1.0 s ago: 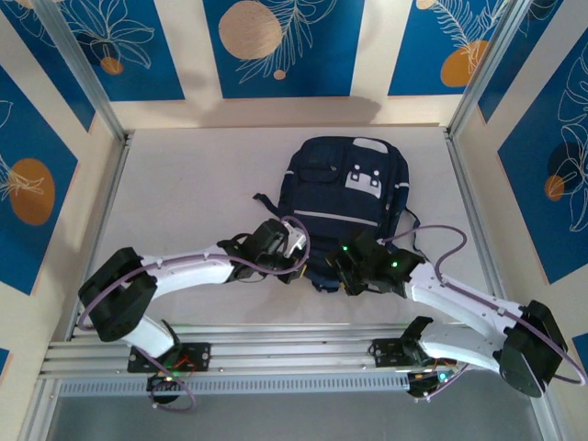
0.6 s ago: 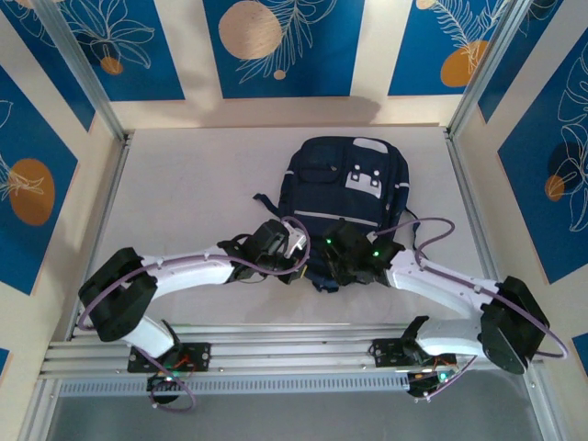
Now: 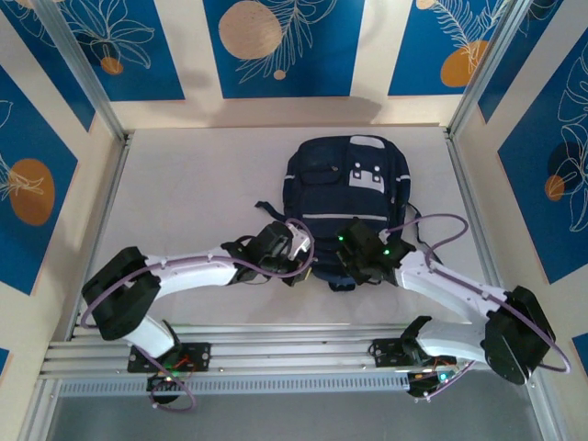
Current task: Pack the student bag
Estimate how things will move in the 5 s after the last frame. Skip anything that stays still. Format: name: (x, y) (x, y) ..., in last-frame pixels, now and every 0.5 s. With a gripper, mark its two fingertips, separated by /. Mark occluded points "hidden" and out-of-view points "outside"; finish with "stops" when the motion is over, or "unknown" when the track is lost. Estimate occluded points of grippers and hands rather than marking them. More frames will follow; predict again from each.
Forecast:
navy blue backpack: (345, 209) (352, 207) (353, 207) (353, 208) (352, 206) (352, 204) (356, 204) (356, 204) (359, 205) stops
robot's left gripper: (307, 271)/(307, 271) (319, 265)/(319, 265) (321, 267)/(321, 267) (321, 267)/(321, 267) (321, 267)/(321, 267) (322, 266)/(322, 266) (321, 263)/(321, 263) (319, 260)/(319, 260) (320, 258)/(320, 258) (313, 247)/(313, 247) (305, 239)/(305, 239)
robot's right gripper: (346, 259)/(347, 259) (374, 257)/(374, 258) (374, 248)/(382, 259) (349, 258)/(357, 277) (343, 249)/(350, 266) (348, 256)/(348, 256) (361, 257)/(361, 257) (368, 257)/(368, 257) (376, 260)/(376, 260) (380, 266)/(380, 266) (380, 266)/(380, 266)

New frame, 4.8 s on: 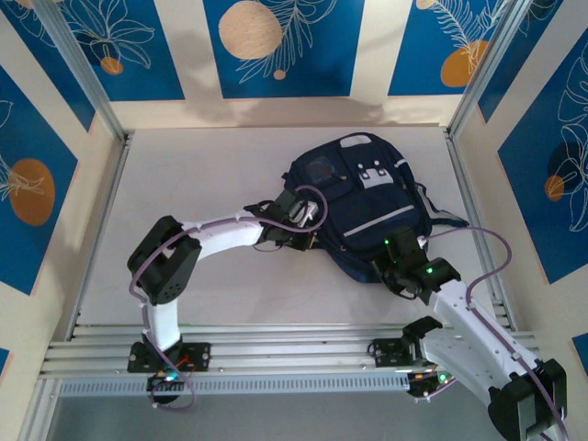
navy blue backpack: (361, 208) (360, 209) (356, 214) (332, 218) (309, 223) (303, 226) stops
robot's left gripper: (308, 241)/(308, 241) (293, 236)/(304, 239) (248, 213)/(267, 219) (215, 223)/(248, 235) (199, 216)/(234, 226) (206, 217)/(239, 225) (197, 212)/(230, 213) (158, 217)/(192, 214) (161, 218)/(193, 213) (174, 212)/(205, 213) (175, 212)/(206, 213)
robot's right gripper: (380, 265)/(380, 265) (374, 268)/(374, 268) (350, 270)/(350, 270) (302, 249)/(302, 249) (292, 283)/(293, 283) (276, 263)/(295, 265) (368, 222)/(389, 237) (381, 193)/(414, 199) (396, 221)/(426, 230) (372, 199)/(401, 198) (369, 202)/(398, 200)

